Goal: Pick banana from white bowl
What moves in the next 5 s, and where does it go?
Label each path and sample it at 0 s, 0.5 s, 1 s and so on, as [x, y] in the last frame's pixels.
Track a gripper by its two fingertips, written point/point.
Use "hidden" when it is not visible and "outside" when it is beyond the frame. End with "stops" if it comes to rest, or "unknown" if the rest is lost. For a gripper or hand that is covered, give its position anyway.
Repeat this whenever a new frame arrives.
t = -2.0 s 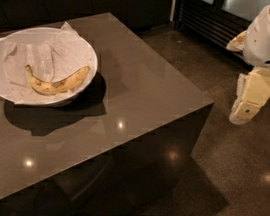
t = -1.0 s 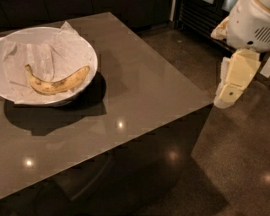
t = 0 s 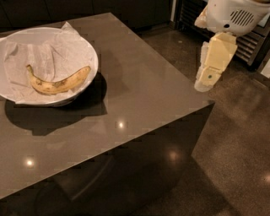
robot gripper: [201, 89]/[196, 24] [184, 78]/[180, 16] [168, 67]/[165, 7] [154, 62]/[152, 4] [141, 57]/[139, 2] [127, 53]/[126, 0] [112, 51]/[113, 0] [100, 48]/[101, 0] [87, 51]/[88, 1] [74, 55]/[75, 2] [63, 60]/[65, 6]

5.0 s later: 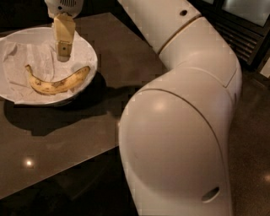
robot gripper: [63, 60]/[65, 6] [58, 67]/[61, 15] [56, 75]/[60, 24] [55, 82]/[59, 33] [56, 86]/[60, 42] [58, 88]/[61, 50] [59, 91]/[62, 58] [57, 93]/[59, 66] [55, 94]/[57, 73] [56, 94]/[57, 78] [55, 94]/[56, 82]

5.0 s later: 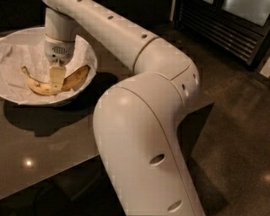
yellow banana: [56, 85] [55, 84] [56, 81] [57, 77] [57, 70] [45, 58] [35, 47] [34, 47] [40, 52] [44, 60] [48, 67]
robot gripper: [55, 94]/[56, 82] [56, 91]/[56, 82] [57, 87]/[57, 80] [58, 83]/[59, 75] [59, 77]/[60, 69] [48, 64]/[49, 56] [38, 54]/[40, 45] [37, 55]/[39, 46] [42, 59]/[44, 51] [46, 68]/[49, 59] [50, 76]/[53, 67]

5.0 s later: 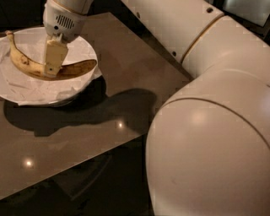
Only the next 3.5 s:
yellow banana: [48, 67] [57, 77] [63, 84] [67, 90] [77, 103] [85, 111] [98, 111] [111, 113]
robot gripper: [50, 76]/[53, 67] [57, 86]/[61, 76] [63, 93]/[66, 84] [67, 99]/[71, 89] [76, 112]/[80, 102] [83, 119]/[87, 109] [94, 120]/[99, 110] [107, 120]/[111, 110]

